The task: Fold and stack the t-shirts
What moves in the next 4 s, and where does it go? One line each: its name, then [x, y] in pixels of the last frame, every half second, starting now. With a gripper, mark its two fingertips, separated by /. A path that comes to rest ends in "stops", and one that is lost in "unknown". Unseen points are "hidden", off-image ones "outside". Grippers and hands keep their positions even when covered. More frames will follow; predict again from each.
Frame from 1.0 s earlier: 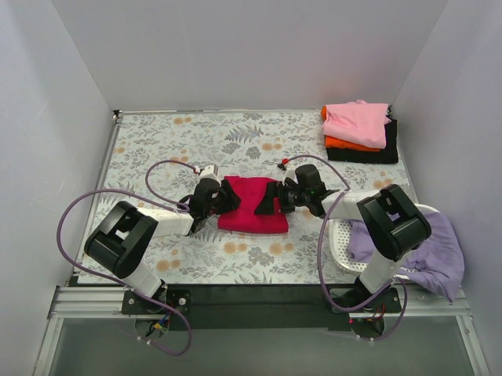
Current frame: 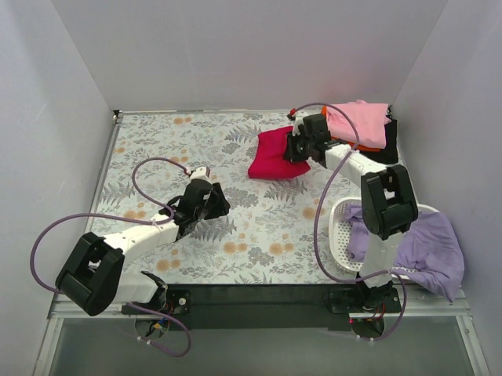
folded red t-shirt: [279, 154] [308, 122] [338, 108] [352, 113] [356, 116] stops
robot's left gripper: [217, 207]/[229, 205] [208, 218]/[220, 216] [206, 221]/[218, 218] [207, 221]/[218, 218] [206, 222]/[218, 218] [205, 224]/[216, 220] [205, 214]/[217, 211] [197, 198]/[209, 194] [194, 198]/[205, 194]
robot's right gripper: [284, 157]/[287, 156] [306, 117]/[309, 116] [351, 110]/[354, 110] [360, 117]/[364, 116] [364, 120]/[380, 118] [364, 119]/[393, 117] [357, 132]/[390, 133] [314, 184]/[342, 181] [311, 186]/[339, 182]

